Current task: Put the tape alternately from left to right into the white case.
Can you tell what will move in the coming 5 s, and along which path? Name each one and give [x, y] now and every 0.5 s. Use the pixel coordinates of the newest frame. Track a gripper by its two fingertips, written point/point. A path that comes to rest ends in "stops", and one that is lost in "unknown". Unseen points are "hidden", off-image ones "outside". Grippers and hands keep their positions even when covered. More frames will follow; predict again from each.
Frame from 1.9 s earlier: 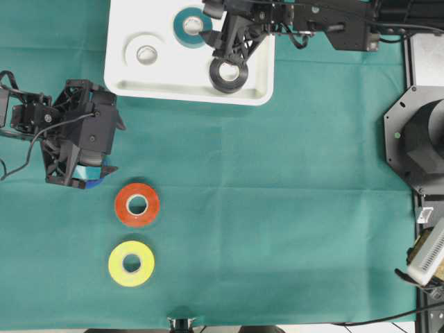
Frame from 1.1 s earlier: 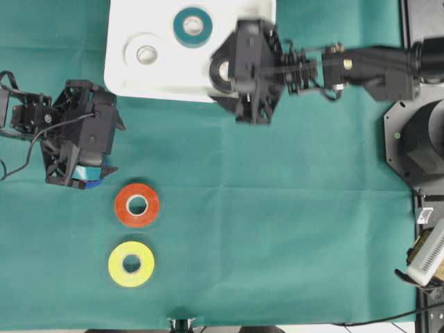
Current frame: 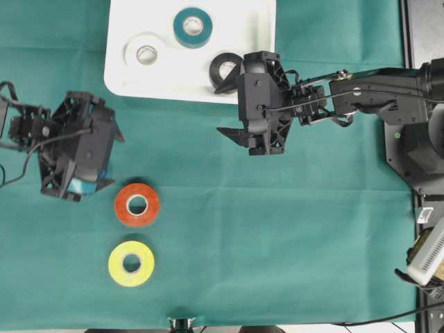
yellow tape roll: [131, 264] [131, 264] [131, 264] [131, 264] [131, 264] [131, 264] [131, 262] [132, 257] [136, 252] [141, 248] [150, 215]
robot's left gripper: [125, 137]/[113, 183] [124, 180]/[104, 226] [121, 196]/[98, 241] [149, 225]/[122, 265] [160, 236]/[132, 274] [161, 235]/[134, 271] [156, 241]/[143, 258] [149, 243]/[141, 253] [150, 254]/[142, 265] [148, 248]/[140, 259] [165, 196]/[159, 208]

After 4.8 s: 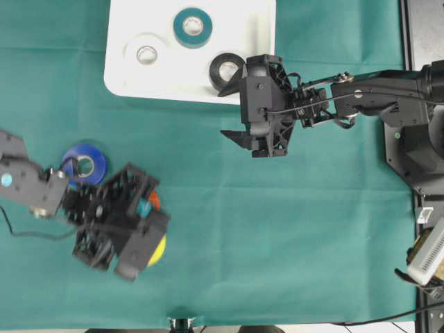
yellow tape roll: [143, 245] [160, 176] [177, 107] [185, 73] [189, 66] stops
robot's left gripper: [156, 227]/[149, 239] [174, 150]/[170, 162] [184, 84]/[182, 98] [191, 48]/[191, 61] [195, 43]/[194, 56] [197, 25]/[194, 72] [194, 24]/[192, 71] [188, 68]/[179, 116] [166, 94]/[156, 143] [147, 111]/[136, 158] [144, 111]/[133, 159]

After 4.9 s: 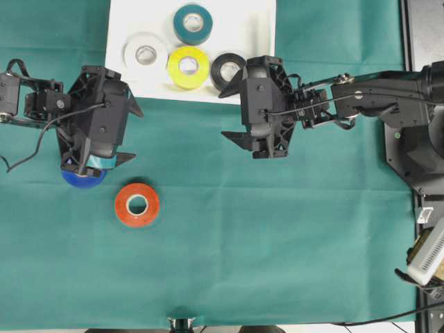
red tape roll: [137, 205] [137, 205] [137, 205] [137, 205] [137, 205] [137, 205] [137, 205] [138, 207] [143, 200] [149, 193] [159, 179]
robot's left gripper: [144, 111]/[134, 159] [138, 112]/[128, 158] [137, 112]/[127, 158] [135, 112]/[125, 159] [133, 113]/[123, 159] stops
robot's right gripper: [223, 139]/[224, 95] [223, 147]/[223, 102] [203, 192]/[196, 147] [175, 216]/[166, 171] [159, 228]/[149, 184] [151, 240]/[142, 197] [145, 237]/[139, 198] [142, 225]/[141, 217] [141, 224]/[140, 218] [147, 217]/[147, 211] [159, 206]/[158, 201]

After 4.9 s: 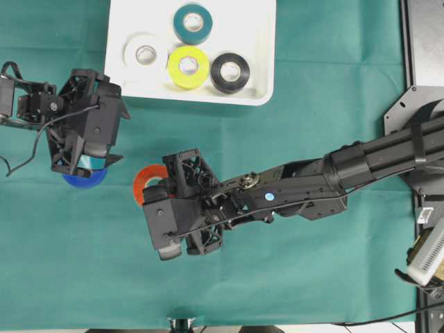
red tape roll: [155, 187] [182, 135] [207, 75] [230, 26] [234, 17] [234, 21] [233, 26] stops
robot's left gripper: [131, 114]/[121, 160] [131, 114]/[121, 160] [127, 114]/[119, 160] [127, 115]/[119, 160] [127, 115]/[119, 161] [127, 115]/[119, 161] [127, 115]/[119, 161] [127, 115]/[119, 161] [127, 115]/[119, 161] [126, 116]/[118, 162] [111, 125]/[102, 171]
robot's right gripper: [157, 209]/[156, 203] [181, 160]/[181, 154] [203, 95]/[204, 89] [222, 41]/[224, 36] [226, 33]/[228, 28] [229, 34]/[231, 29] [223, 49]/[238, 14] [219, 75]/[230, 36] [219, 132]/[221, 91] [225, 157]/[222, 116] [225, 158]/[222, 116]

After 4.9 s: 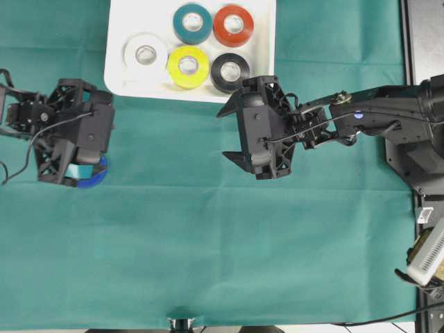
blue tape roll: [84, 166] [84, 166] [84, 166] [84, 164] [85, 161] [85, 160] [85, 158] [108, 120] [125, 68] [142, 31] [146, 19]
robot's left gripper: [116, 124]/[106, 170] [94, 126]/[83, 172] [100, 127]/[91, 170] [97, 127]/[89, 169] [94, 141]/[92, 152] [95, 140]/[93, 151] [95, 137]/[92, 149] [114, 100]/[114, 112] [128, 44]/[129, 56] [146, 5]/[147, 17] outside/[150, 7]

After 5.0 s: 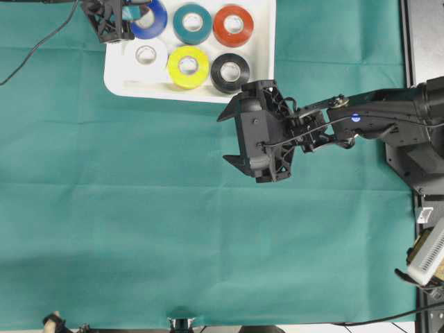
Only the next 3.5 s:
robot's left gripper: outside/[151, 9] outside/[151, 22] outside/[150, 29] [142, 26]/[141, 74] [140, 82]/[133, 130] [135, 98]/[128, 145] [135, 98]/[128, 145] unknown

